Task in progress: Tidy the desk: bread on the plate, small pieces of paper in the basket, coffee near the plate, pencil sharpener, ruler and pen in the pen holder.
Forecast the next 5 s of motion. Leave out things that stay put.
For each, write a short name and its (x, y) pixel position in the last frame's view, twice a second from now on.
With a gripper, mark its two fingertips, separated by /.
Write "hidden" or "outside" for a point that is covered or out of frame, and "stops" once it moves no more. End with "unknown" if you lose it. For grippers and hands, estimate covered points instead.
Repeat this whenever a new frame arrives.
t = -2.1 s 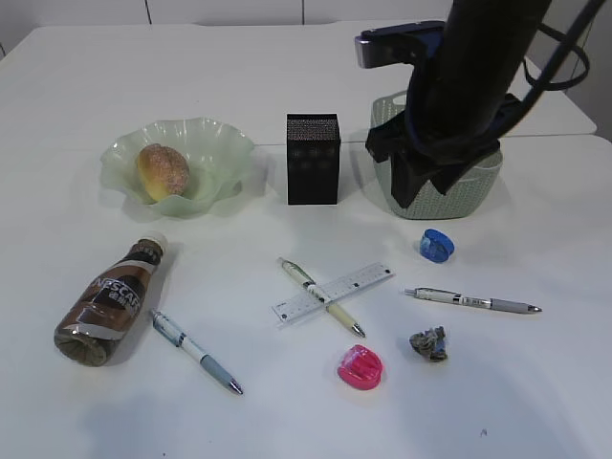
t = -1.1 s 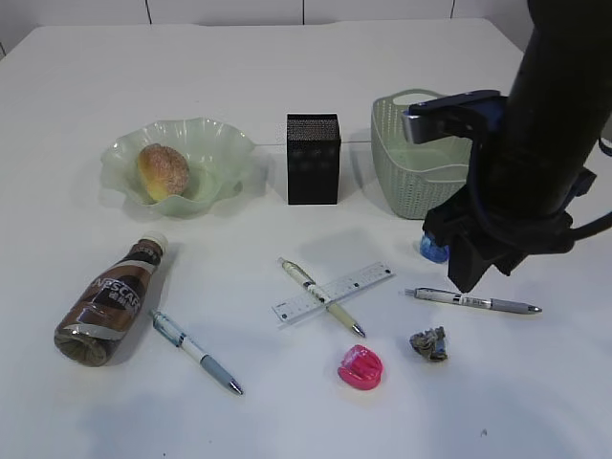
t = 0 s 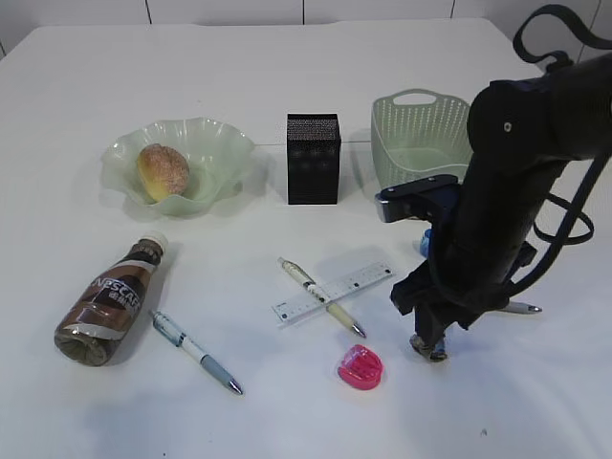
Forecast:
crumpled grey paper ball: (429, 344) (431, 344) (431, 344) (431, 345) (431, 346) (432, 338) (410, 245) (415, 151) (433, 130) hidden hidden
robot's right gripper: (424, 340)/(456, 325) (415, 353)/(446, 339) (412, 345)/(439, 333) (421, 359)/(445, 347) (431, 355)/(435, 353) (437, 357)/(438, 356) (413, 256)/(414, 256) (410, 141)/(411, 140) (451, 122)/(452, 122) (432, 146)/(434, 146) (420, 143)/(455, 135)

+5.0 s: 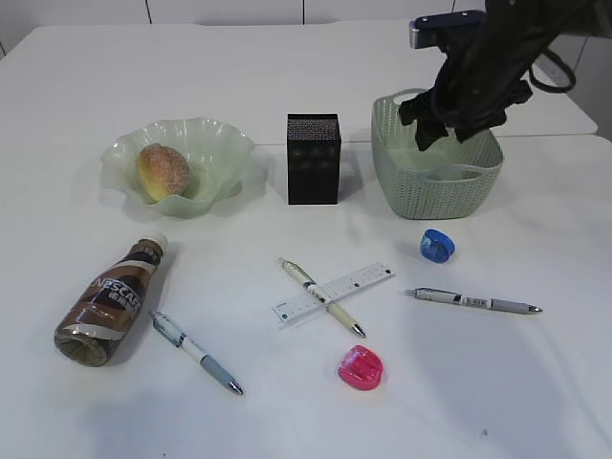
robot's left gripper: outside outside outside outside outside outside/(15, 226) (40, 214)/(82, 225) (76, 233)/(115, 244) (88, 218)/(125, 229) (97, 244)/(136, 256) (105, 240)/(144, 248)
robot's right gripper: (422, 142)/(457, 134) (448, 91)/(484, 83) (434, 85)/(470, 81) (476, 111)/(516, 105) (539, 222)/(582, 214) (598, 336)/outside outside outside outside stops

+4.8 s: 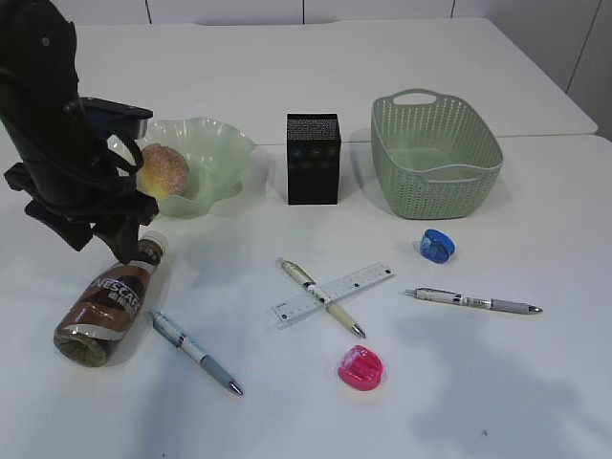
brown Nescafe coffee bottle: (109, 303) (109, 303) (109, 303) (109, 303) (109, 303) (109, 303) (109, 303) (108, 303) (103, 302) (98, 301) (90, 277)
robot's left gripper: (93, 247)/(132, 257) (117, 245)/(155, 252) (123, 239)/(166, 247) (116, 246)/(160, 254) (125, 261)/(168, 268) (131, 262)/(173, 268) (133, 262)/(172, 267) (131, 261)/(163, 266) (128, 271)/(152, 275) (129, 273)/(148, 276) (121, 238)/(140, 240)

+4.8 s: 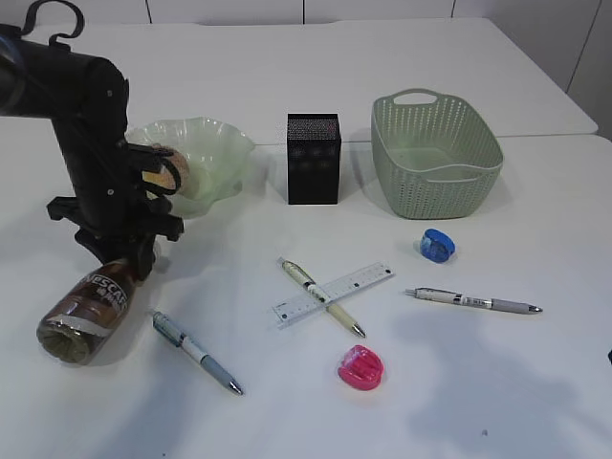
brown Nescafe coffee bottle: (96, 300) (85, 252) (74, 204) (64, 156) (42, 100) (23, 79) (41, 110) (48, 125) (54, 141) (61, 156) (71, 168)
robot's left gripper: (126, 269)/(146, 272) (113, 205)/(133, 207) (99, 149)/(121, 151) (87, 105)/(109, 106) (56, 42)/(80, 43) (23, 11)/(48, 10) (52, 67)/(75, 67) (68, 107)/(90, 109) (31, 105)/(54, 104) (39, 109)/(61, 109) (48, 124)/(70, 123)

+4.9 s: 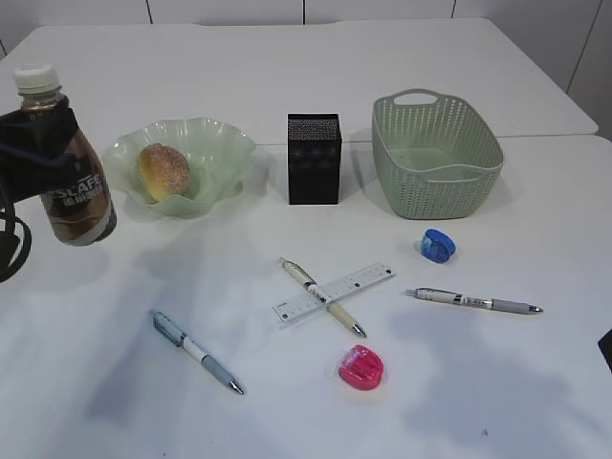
brown Nescafe coffee bottle: (69, 162) (80, 201) (86, 223) (90, 223) (91, 222) (89, 218) stops
robot's left gripper: (45, 120)/(67, 120) (66, 167)/(87, 166) (74, 192)/(94, 191) (77, 186)/(97, 185) (75, 184)/(95, 182) (74, 184)/(94, 182) (72, 179)/(92, 177) stops
robot's right gripper: outside (610, 364)/outside (610, 361)/outside (609, 360)/outside (607, 357)/outside stops

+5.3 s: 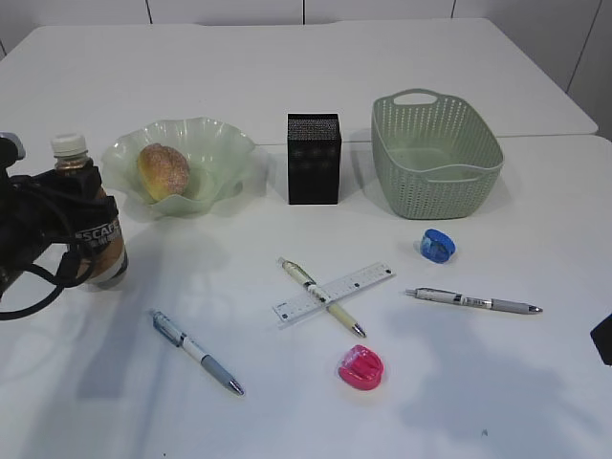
brown Nescafe coffee bottle: (91, 214) (95, 215) (103, 209) (105, 213) stops
robot's left gripper: (71, 178)/(96, 176) (77, 177)/(102, 176) (76, 178)/(105, 176) (78, 182)/(107, 181) (79, 186)/(109, 185) (72, 180)/(115, 178) (70, 170)/(122, 168) (62, 125)/(115, 124) (66, 81)/(121, 83) (24, 96)/(84, 102) outside/(19, 236)
robot's right gripper: (605, 355)/outside (605, 355)/outside (605, 355)/outside (604, 354)/outside (604, 354)/outside (604, 354)/outside (604, 354)/outside (601, 355)/outside (600, 355)/outside (599, 352)/outside (592, 336)/outside

